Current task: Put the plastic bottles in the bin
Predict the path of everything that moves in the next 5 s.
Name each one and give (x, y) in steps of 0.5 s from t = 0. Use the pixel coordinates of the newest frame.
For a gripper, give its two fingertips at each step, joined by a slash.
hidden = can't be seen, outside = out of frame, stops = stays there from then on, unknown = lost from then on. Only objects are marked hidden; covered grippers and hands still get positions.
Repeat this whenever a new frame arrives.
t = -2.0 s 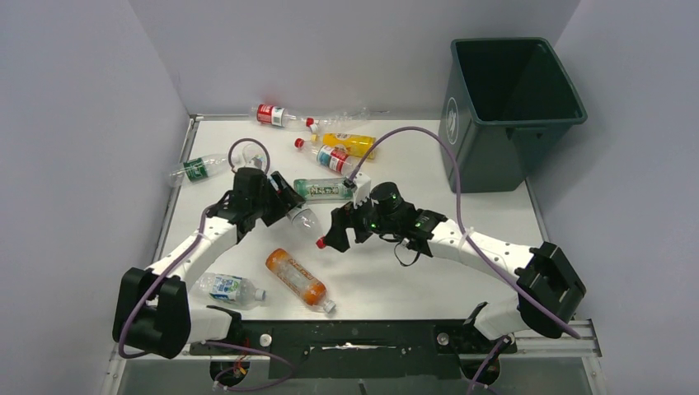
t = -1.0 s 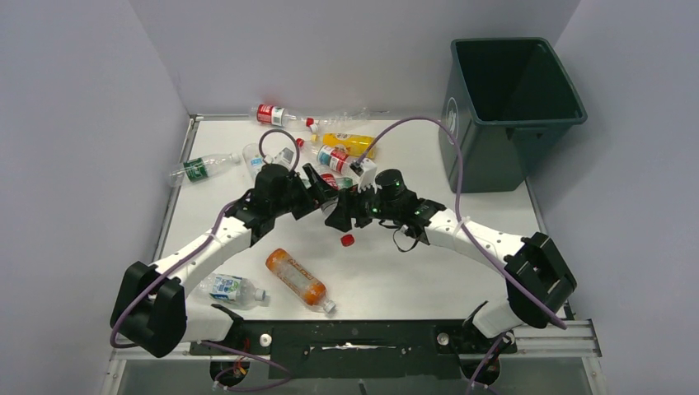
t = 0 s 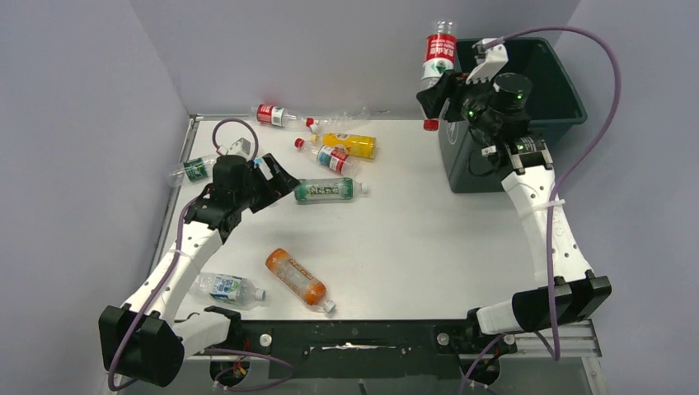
clear bottle with red label and red cap: (437, 74) (494, 67) (506, 92) (497, 118) stops
clear bottle with pale blue and white label: (261, 172) (261, 172) (261, 172) (261, 172) (261, 173) (263, 173) (266, 164) (274, 149) (298, 144) (324, 145) (344, 151)
robot's left gripper: (276, 195)/(298, 183) (261, 194)/(282, 179) (240, 183)/(261, 166) (240, 192)/(261, 176) (247, 186)/(268, 172) (254, 189)/(271, 179) (262, 183)/(276, 175) (267, 163)/(281, 155) (297, 160)/(310, 155) (316, 166)/(326, 162) (338, 174)/(344, 171)
robot's right gripper: (421, 93)/(442, 91) (479, 75)/(500, 79) (490, 76)/(514, 84) (485, 78)/(513, 86) (447, 86)/(480, 85) (389, 144)/(417, 137) (381, 157)/(408, 150) (373, 155)/(397, 148) (368, 155)/(391, 151) (382, 142)/(397, 140) (375, 140)/(385, 139)

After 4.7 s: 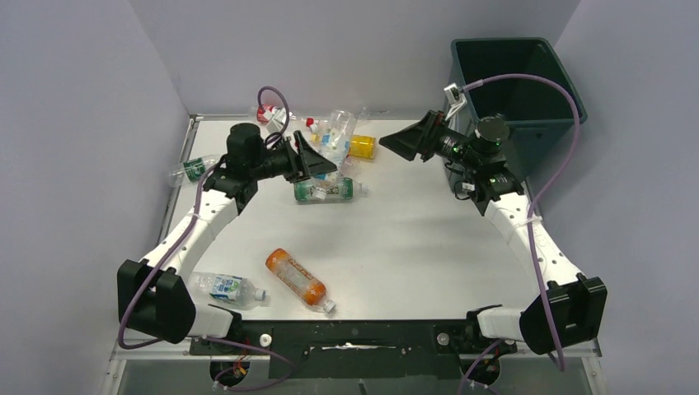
clear bottle with pale blue and white label: (335, 146) (351, 156) (366, 163) (372, 157) (430, 106) (488, 80) (533, 68) hidden hidden hidden hidden
robot's left gripper: (327, 171)/(335, 167) (349, 177)/(355, 175) (359, 182)/(365, 180) (353, 181)/(364, 179) (318, 170)/(333, 167) (304, 185)/(323, 180) (294, 191)/(315, 187) (284, 194)/(307, 188) (272, 204)/(297, 195) (258, 226)/(283, 210) (249, 203)/(275, 188)
robot's right gripper: (381, 140)/(392, 137) (371, 141)/(382, 141) (369, 141)/(377, 141) (374, 140)/(381, 140) (440, 83)/(450, 84) (531, 53)/(542, 57) (553, 50)/(565, 58) (535, 56)/(555, 69) (469, 71)/(496, 72) (371, 155)/(395, 146) (327, 254)/(347, 235)

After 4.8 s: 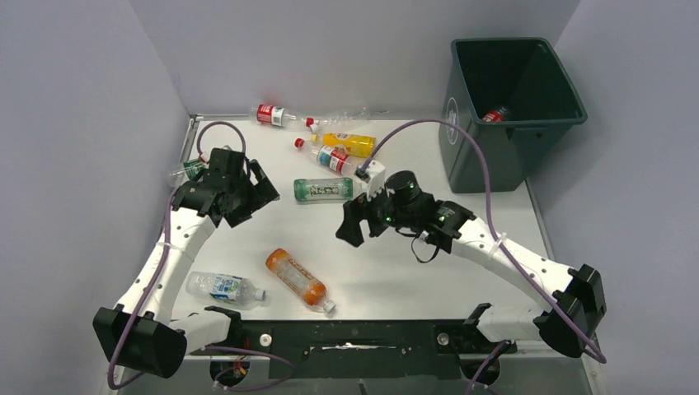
orange bottle with white cap: (299, 279) (299, 279) (299, 279) (299, 280) (297, 281) (306, 266) (348, 202) (391, 151) (435, 127) (479, 104) (492, 106)
robot's left gripper: (251, 214)/(276, 197) (246, 183)/(273, 170) (242, 169)/(268, 161) (231, 165)/(260, 156) (227, 160)/(257, 148) (228, 158)/(259, 147) (236, 163)/(266, 153) (240, 163)/(269, 153) (245, 164)/(273, 154) stops
robot's right gripper: (338, 233)/(359, 216) (316, 272)/(335, 252) (299, 285)/(317, 264) (291, 292)/(308, 271) (296, 290)/(308, 275) (303, 280)/(313, 268) (342, 220)/(355, 210) (398, 126)/(416, 121) (494, 54)/(516, 56) (500, 59)/(526, 65) (459, 65)/(493, 66)

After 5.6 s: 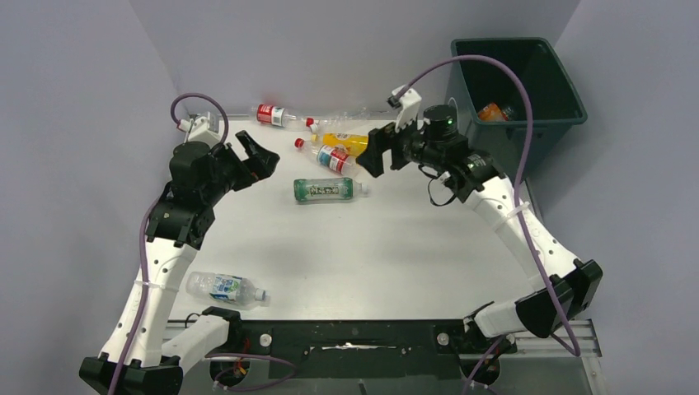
wide clear water bottle with blue and green label: (225, 288) (225, 288) (225, 288) (225, 288) (225, 288) (225, 288) (225, 288) (224, 289) (223, 288) (229, 281) (261, 261)
robot's left gripper: (250, 166)/(276, 156) (249, 165)/(275, 155) (247, 165)/(273, 155) (245, 166)/(272, 155) (244, 166)/(271, 155) (245, 162)/(271, 150) (244, 154)/(269, 141) stops
robot's right gripper: (356, 160)/(381, 144) (310, 216)/(327, 194) (283, 267)/(293, 244) (273, 291)/(280, 268) (262, 296)/(268, 276) (261, 304)/(266, 286) (260, 305)/(264, 289) (260, 307)/(263, 292) (254, 307)/(255, 298) (256, 305)/(258, 298) (289, 285)/(292, 279)

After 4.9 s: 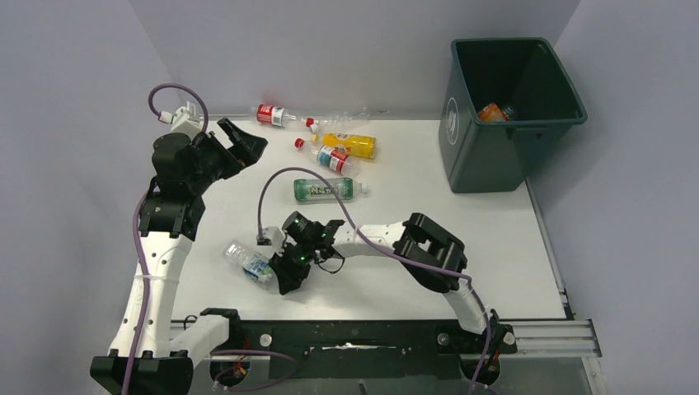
wide clear water bottle with blue and green label: (257, 267) (285, 224) (329, 145) (399, 79) (495, 41) (479, 80) (474, 88) stops
green tea bottle with white cap: (330, 190) (330, 190) (330, 190) (330, 190) (330, 190) (330, 190) (330, 190) (330, 190) (336, 196) (341, 199) (351, 199)
robot's left gripper: (240, 153)/(264, 140) (238, 150)/(263, 137) (239, 150)/(263, 137) (244, 155)/(267, 143) (256, 168)/(279, 157) (280, 184)/(305, 177) (289, 181)/(315, 180) (301, 176)/(325, 179) (318, 190)/(342, 198) (328, 205)/(339, 208) (335, 211)/(346, 214)
robot's right gripper: (283, 290)/(286, 283) (308, 250)/(313, 243) (340, 188)/(347, 183) (402, 97)/(411, 94) (480, 78)/(491, 78) (482, 83)/(513, 87) (445, 94)/(479, 93) (381, 165)/(410, 155) (382, 186)/(410, 177) (384, 203)/(412, 197) (379, 224)/(403, 222)

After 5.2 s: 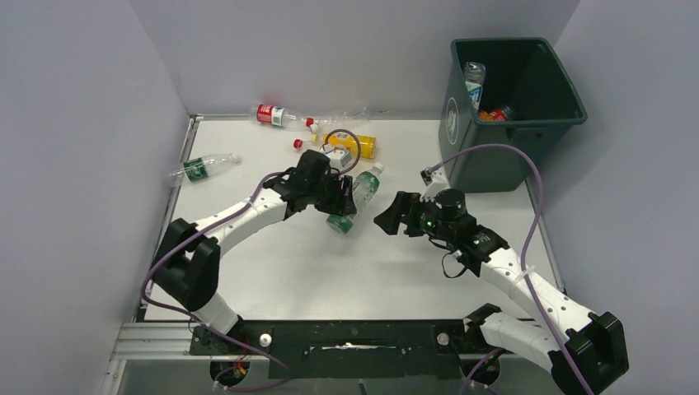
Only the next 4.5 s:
green tea bottle with white cap: (356, 199) (366, 201) (375, 204) (384, 207) (390, 207) (403, 195) (452, 140) (516, 103) (551, 88) hidden
robot's left gripper: (343, 207)/(354, 210) (353, 212)/(363, 215) (364, 216)/(374, 219) (374, 220)/(384, 224) (374, 218)/(385, 224) (374, 210)/(391, 219) (349, 196)/(369, 203) (339, 195)/(359, 200) (336, 194)/(356, 199) (332, 194)/(353, 197)
robot's right gripper: (376, 219)/(399, 218) (380, 200)/(400, 203) (376, 200)/(395, 203) (375, 200)/(393, 204) (378, 198)/(389, 201) (388, 191)/(400, 193) (431, 130)/(447, 131) (512, 88)/(530, 95) (548, 68)/(563, 78) (539, 57)/(563, 72)

